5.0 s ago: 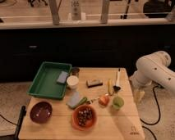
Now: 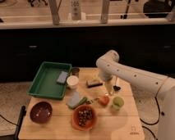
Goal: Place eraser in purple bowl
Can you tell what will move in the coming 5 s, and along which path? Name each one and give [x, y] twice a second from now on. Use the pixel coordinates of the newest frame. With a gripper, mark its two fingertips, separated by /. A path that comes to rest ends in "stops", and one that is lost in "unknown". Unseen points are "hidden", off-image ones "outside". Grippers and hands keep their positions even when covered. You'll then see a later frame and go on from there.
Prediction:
robot's right gripper: [109, 92]/[100, 78] [108, 90]/[98, 77] [107, 88]/[96, 76] [105, 87]/[94, 76] [105, 87]/[93, 77] [105, 88]/[93, 78] [105, 89]/[93, 80] [105, 90]/[92, 81] stops

